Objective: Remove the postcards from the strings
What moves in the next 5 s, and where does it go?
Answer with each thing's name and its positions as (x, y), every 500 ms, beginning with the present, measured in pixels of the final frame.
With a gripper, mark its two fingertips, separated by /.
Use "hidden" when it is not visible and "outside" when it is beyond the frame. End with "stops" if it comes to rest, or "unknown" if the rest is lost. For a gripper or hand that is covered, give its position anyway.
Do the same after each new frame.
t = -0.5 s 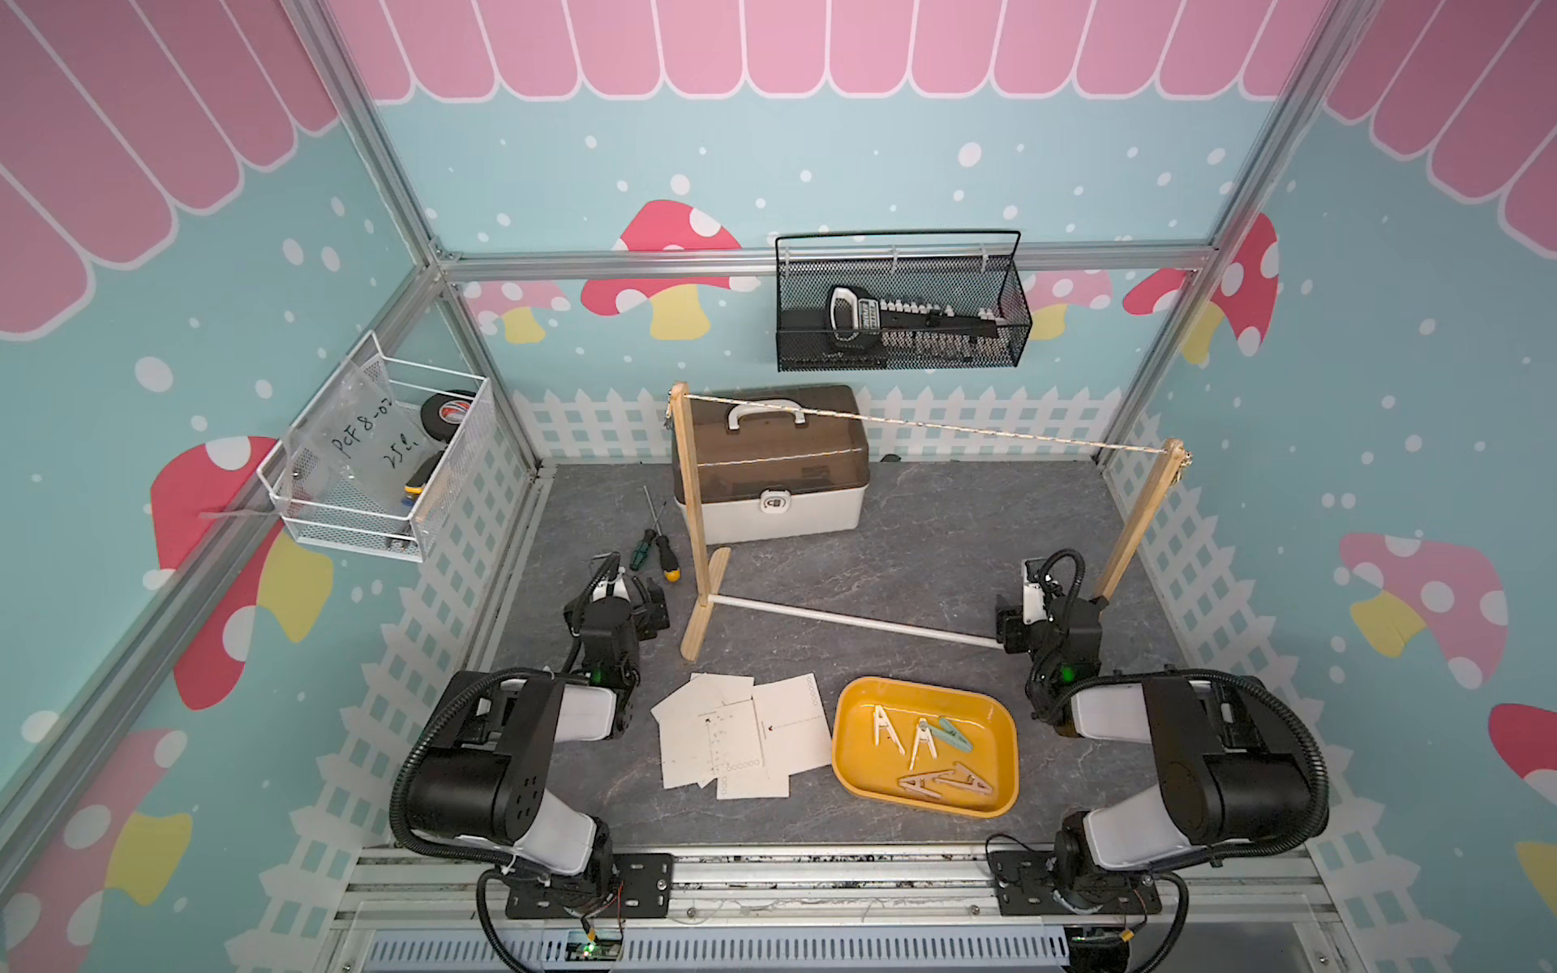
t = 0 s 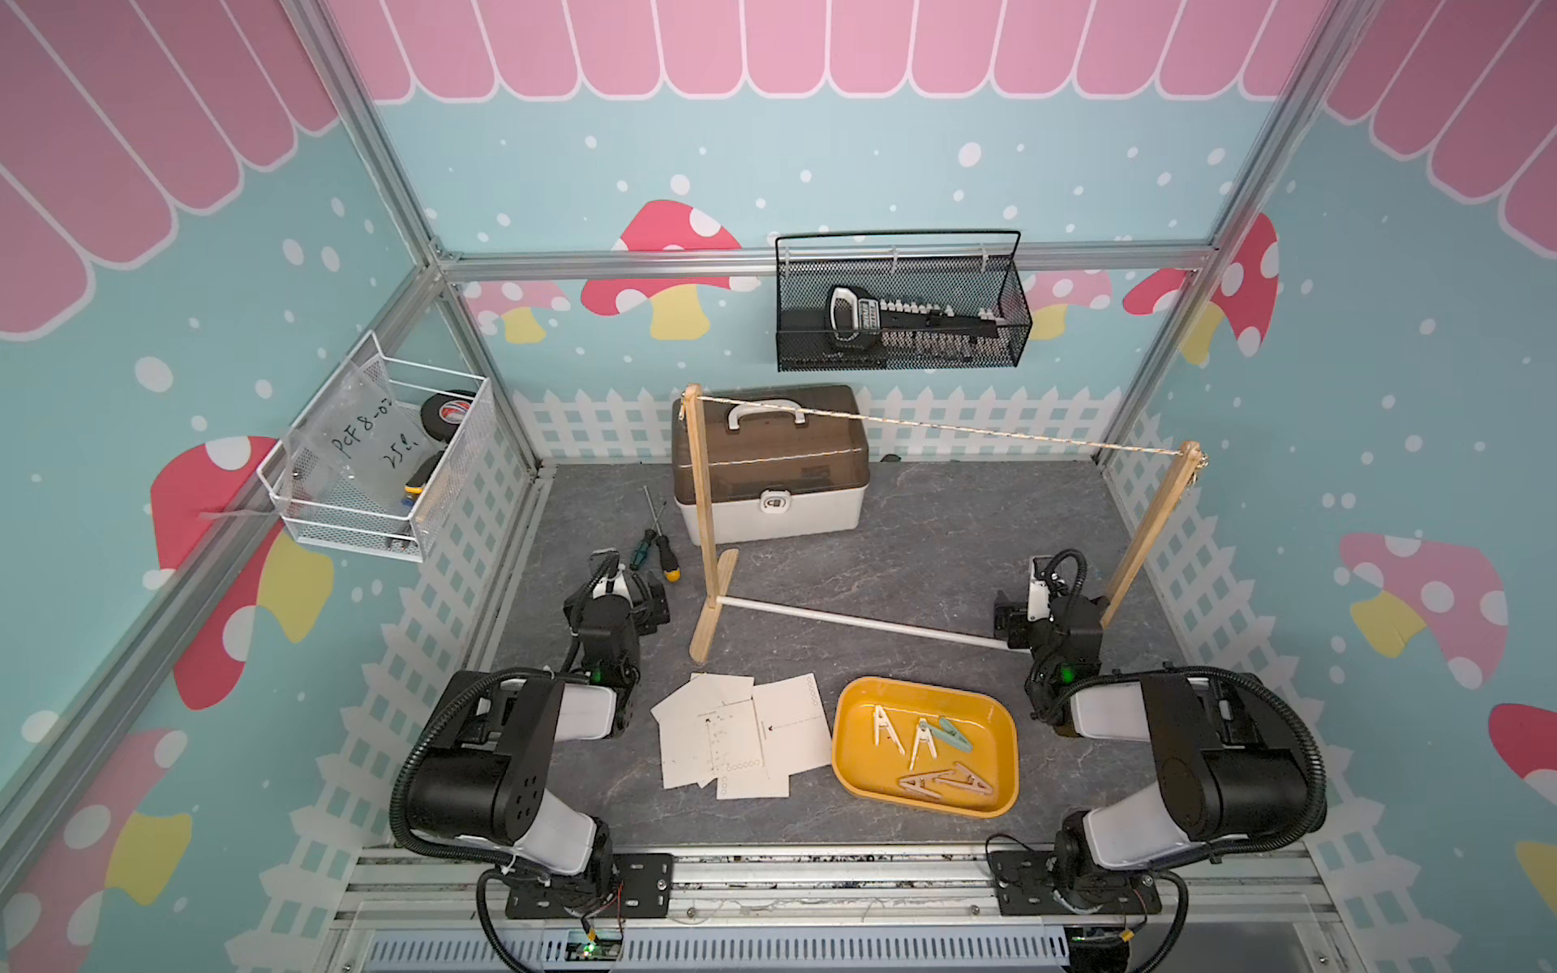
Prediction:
robot's right gripper: (995, 583)/(1036, 576) (1001, 593)/(1054, 592) (1001, 591)/(1061, 591) (1001, 591)/(1061, 590) (1001, 591)/(1061, 590) (1014, 570)/(1077, 571) (1023, 561)/(1090, 560) (989, 596)/(1049, 587) (992, 587)/(1051, 582) (993, 589)/(1053, 585) (1020, 502)/(1086, 504)

